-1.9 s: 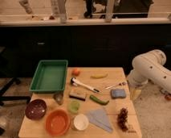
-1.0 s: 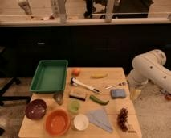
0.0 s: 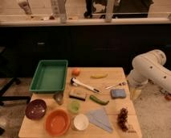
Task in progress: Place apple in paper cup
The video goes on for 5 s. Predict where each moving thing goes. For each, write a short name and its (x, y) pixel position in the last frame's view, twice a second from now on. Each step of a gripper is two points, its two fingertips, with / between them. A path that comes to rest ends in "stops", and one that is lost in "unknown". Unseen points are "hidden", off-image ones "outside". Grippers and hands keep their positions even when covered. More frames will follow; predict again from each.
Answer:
robot's right gripper: (131, 100)/(126, 81) (130, 98)/(122, 80) (123, 92)/(109, 78) (115, 92)/(100, 79) (112, 92)/(96, 81) (112, 93)/(96, 81) (105, 91)/(89, 82) (101, 88)/(86, 80) (97, 84)/(82, 77) (90, 81)/(75, 76) (87, 78)/(72, 73)

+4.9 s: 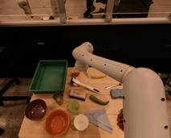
robot's right gripper: (87, 78)/(72, 74) (88, 77)/(73, 72) (88, 77)/(73, 72) (88, 77)/(73, 72) (86, 75)/(71, 72) (84, 74)/(69, 71) stops

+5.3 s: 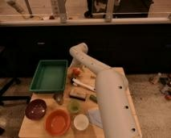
red apple: (76, 72) (76, 72) (77, 72) (76, 71) (75, 69) (75, 69) (76, 73) (77, 77) (77, 77) (75, 77) (75, 83)
robot's right gripper: (83, 73)/(69, 71) (83, 74)/(70, 72) (78, 74)/(73, 74) (76, 72)/(75, 72) (74, 71)/(73, 71) (73, 71)/(72, 71) (75, 75)/(74, 75) (76, 78)/(75, 78) (76, 78)/(75, 78) (74, 79)/(73, 79) (74, 84)/(73, 84)

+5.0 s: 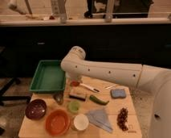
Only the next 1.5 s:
red apple: (75, 83) (78, 91) (81, 96) (81, 99)
robot's right gripper: (74, 84)/(73, 84) (77, 92)/(76, 92) (79, 97)/(78, 97) (80, 100)/(78, 100)

